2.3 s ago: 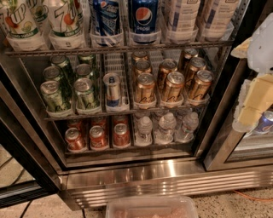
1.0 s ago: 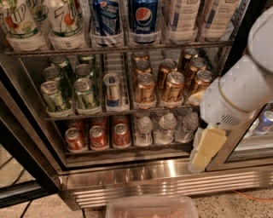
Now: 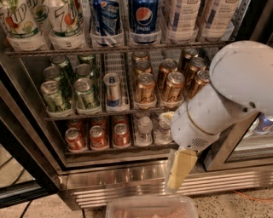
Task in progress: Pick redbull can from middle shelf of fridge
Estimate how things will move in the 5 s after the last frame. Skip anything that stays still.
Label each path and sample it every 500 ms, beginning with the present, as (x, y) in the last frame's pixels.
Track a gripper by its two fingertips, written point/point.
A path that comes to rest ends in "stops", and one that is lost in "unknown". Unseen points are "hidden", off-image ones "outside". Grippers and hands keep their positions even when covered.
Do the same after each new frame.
robot gripper with yellow fingers: (170, 192)/(160, 117) (152, 195)/(154, 121) (133, 193)/(152, 122) (123, 175)/(157, 114) (116, 158)/(159, 107) (113, 155)/(156, 105) (107, 148)/(152, 104) (101, 138)/(146, 102) (99, 129)/(138, 100) (96, 125)/(133, 96) (95, 120)/(130, 93)

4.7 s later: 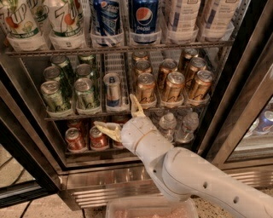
robot gripper with yellow fingers: (95, 123)/(132, 95) (95, 119)/(130, 92) (95, 115)/(128, 90) (96, 112)/(127, 89) (98, 108)/(128, 88) (99, 105)/(130, 87) (100, 103)/(131, 86) (100, 100)/(129, 85) (100, 95)/(124, 83) (100, 94)/(122, 83) (100, 93)/(120, 83)

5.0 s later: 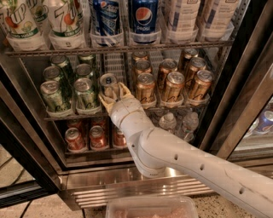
Red Bull can: (111, 90) (110, 90) (107, 86) (106, 83) (106, 82) (116, 90) (127, 98) (127, 96) (127, 94) (122, 96) (119, 102)
robot gripper with yellow fingers: (100, 93)/(120, 83) (100, 93)/(119, 83) (97, 90)/(116, 77) (95, 88)/(115, 75) (94, 88)/(116, 75) (105, 99)/(126, 83) (115, 110)/(136, 91) (117, 108)/(136, 88) (119, 107)/(136, 85) (115, 110)/(131, 86) (112, 116)/(127, 92)

